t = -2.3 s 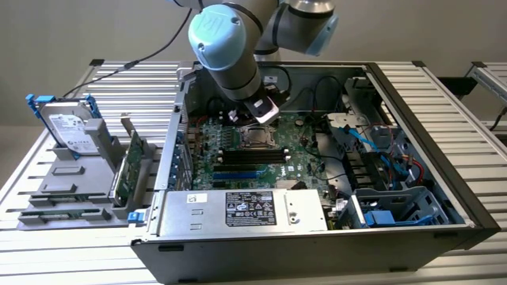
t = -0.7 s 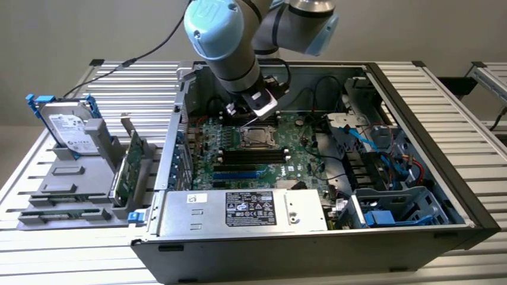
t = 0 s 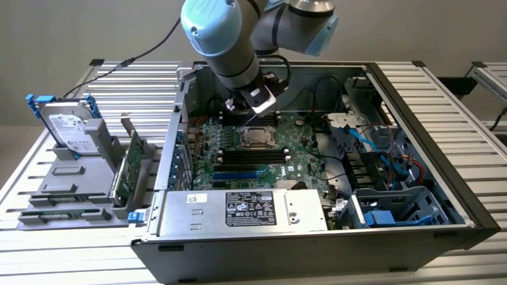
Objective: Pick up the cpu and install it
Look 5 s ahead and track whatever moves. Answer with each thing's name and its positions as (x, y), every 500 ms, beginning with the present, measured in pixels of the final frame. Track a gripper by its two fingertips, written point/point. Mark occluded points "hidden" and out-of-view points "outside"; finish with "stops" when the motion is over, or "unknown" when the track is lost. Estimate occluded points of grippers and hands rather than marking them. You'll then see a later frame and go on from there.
gripper: (259, 107)/(259, 107) (257, 105)/(257, 105) (256, 103)/(257, 102) (255, 101)/(256, 101) (254, 102)/(255, 102) (253, 104)/(254, 104) (252, 107)/(252, 106) (249, 109)/(250, 109) (248, 112)/(248, 112) (247, 117)/(247, 117) (245, 121)/(245, 121)

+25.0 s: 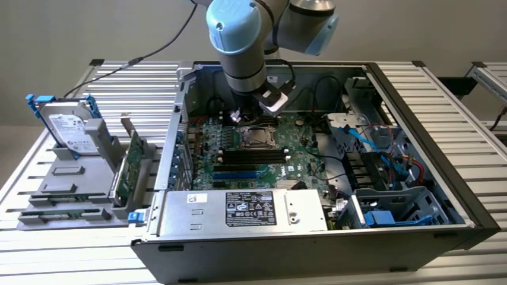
gripper: (257, 122)/(258, 122) (257, 120)/(257, 120) (257, 117)/(257, 117) (256, 113)/(256, 113) (255, 109)/(255, 109) (253, 107)/(253, 107) (245, 107)/(245, 107) (243, 110)/(243, 110) (243, 114)/(243, 113) (243, 116)/(243, 116) (243, 119)/(243, 119)

